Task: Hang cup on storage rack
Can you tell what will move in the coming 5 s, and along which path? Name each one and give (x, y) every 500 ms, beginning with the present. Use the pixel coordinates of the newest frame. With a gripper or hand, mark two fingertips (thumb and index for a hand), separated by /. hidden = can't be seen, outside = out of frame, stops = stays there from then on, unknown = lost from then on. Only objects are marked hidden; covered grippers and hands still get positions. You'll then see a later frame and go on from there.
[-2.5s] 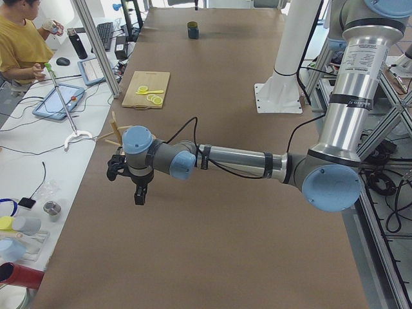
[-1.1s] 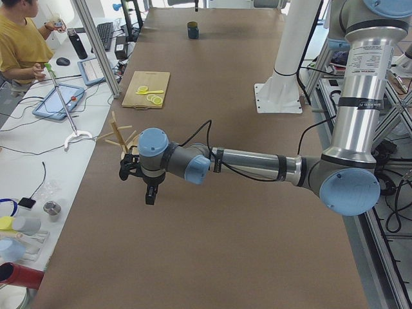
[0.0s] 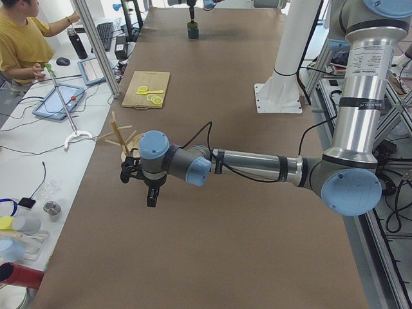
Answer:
dark teal cup with yellow interior: (192, 30) (191, 31) (189, 32) (185, 33) (182, 38) (191, 56) (199, 74) (206, 87) (208, 89) stops
human hand on the right: (75, 15)/(80, 15) (76, 16)/(80, 17) (77, 18)/(81, 18) (67, 25)/(71, 27) (53, 37)/(57, 41) (53, 42)/(56, 46) (53, 46)/(56, 51) (53, 49)/(55, 54) stops
robot's left gripper: (153, 203)/(158, 182) (153, 203)/(158, 181) (153, 202)/(158, 181) (154, 202)/(158, 181) (158, 208)/(162, 186) (160, 212)/(164, 191) (159, 209)/(160, 187) (158, 206)/(160, 184) (158, 205)/(160, 183) (156, 199)/(159, 178) (153, 178)/(161, 159)
robot's right gripper: (193, 24)/(192, 19) (193, 30)/(191, 25) (189, 30)/(189, 29) (185, 29)/(185, 29) (180, 36)/(180, 36) (185, 56)/(185, 56) (198, 75)/(198, 74) (207, 84)/(207, 84) (208, 86)/(209, 85) (208, 86)/(208, 83) (200, 74)/(201, 68)

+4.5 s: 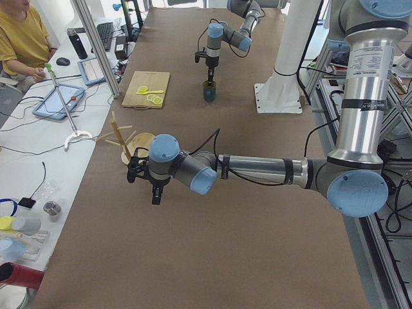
robot's left gripper: (156, 199)/(159, 178) (153, 178)/(161, 159) (159, 153)/(172, 139) (165, 124)/(180, 114) (180, 107)/(195, 100) (187, 104)/(202, 99) (192, 102)/(207, 98) (196, 99)/(210, 96) (197, 97)/(211, 95) (199, 97)/(212, 95) (204, 97)/(216, 95)
robot's right gripper: (208, 86)/(208, 83) (200, 74)/(201, 68) (192, 57)/(194, 52) (189, 45)/(191, 39) (193, 28)/(194, 22) (199, 17)/(200, 11) (202, 13)/(203, 8) (202, 12)/(203, 7) stops

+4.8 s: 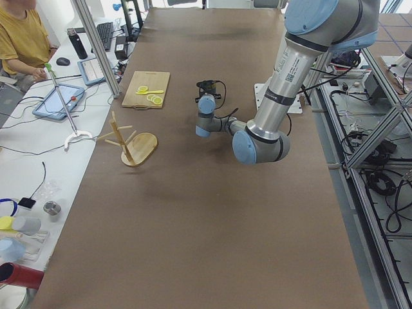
dark teal cup with yellow interior: (209, 91) (209, 91) (209, 90) (208, 89) (202, 88) (188, 86) (174, 84) (158, 85) (142, 87) (131, 91) (120, 95)
robot's left gripper: (202, 97)/(215, 95) (204, 96)/(216, 94) (205, 96)/(213, 94) (206, 97)/(212, 96) (207, 96)/(210, 95) (201, 93)/(203, 91) (181, 94)/(183, 91) (169, 92)/(170, 88) (155, 90)/(154, 86) (141, 91)/(139, 87) (132, 95)/(129, 92)

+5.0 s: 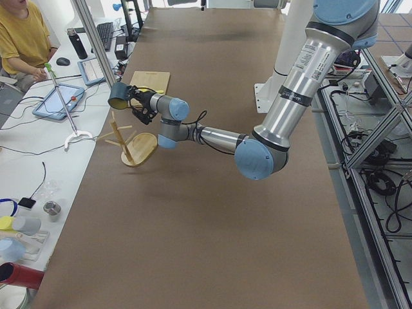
dark teal cup with yellow interior: (119, 96) (116, 99) (114, 103) (114, 110) (114, 116) (111, 118) (109, 121) stops
human hand on the right: (53, 50)/(55, 55) (53, 50)/(55, 55) (53, 50)/(55, 55) (53, 50)/(55, 55) (53, 50)/(55, 55) (53, 50)/(55, 55) (53, 50)/(55, 55) (53, 50)/(55, 55) (53, 50)/(55, 55) (53, 54)/(54, 59) (52, 62)/(54, 67)
robot's left gripper: (132, 95)/(129, 92) (128, 97)/(125, 95) (125, 98)/(122, 97) (126, 106)/(122, 105) (127, 114)/(123, 112) (127, 114)/(124, 112) (136, 111)/(122, 105) (147, 118)/(137, 104) (146, 142)/(144, 122) (137, 168)/(143, 148) (140, 191)/(149, 173)

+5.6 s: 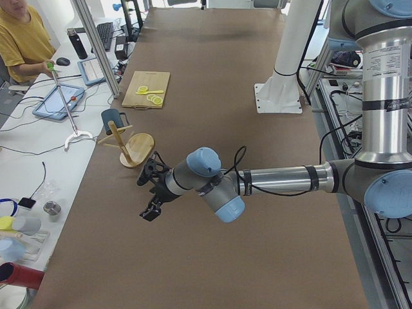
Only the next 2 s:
robot's left gripper: (142, 215)/(151, 193) (149, 216)/(158, 194) (169, 209)/(175, 187) (182, 203)/(187, 180) (187, 201)/(192, 180)

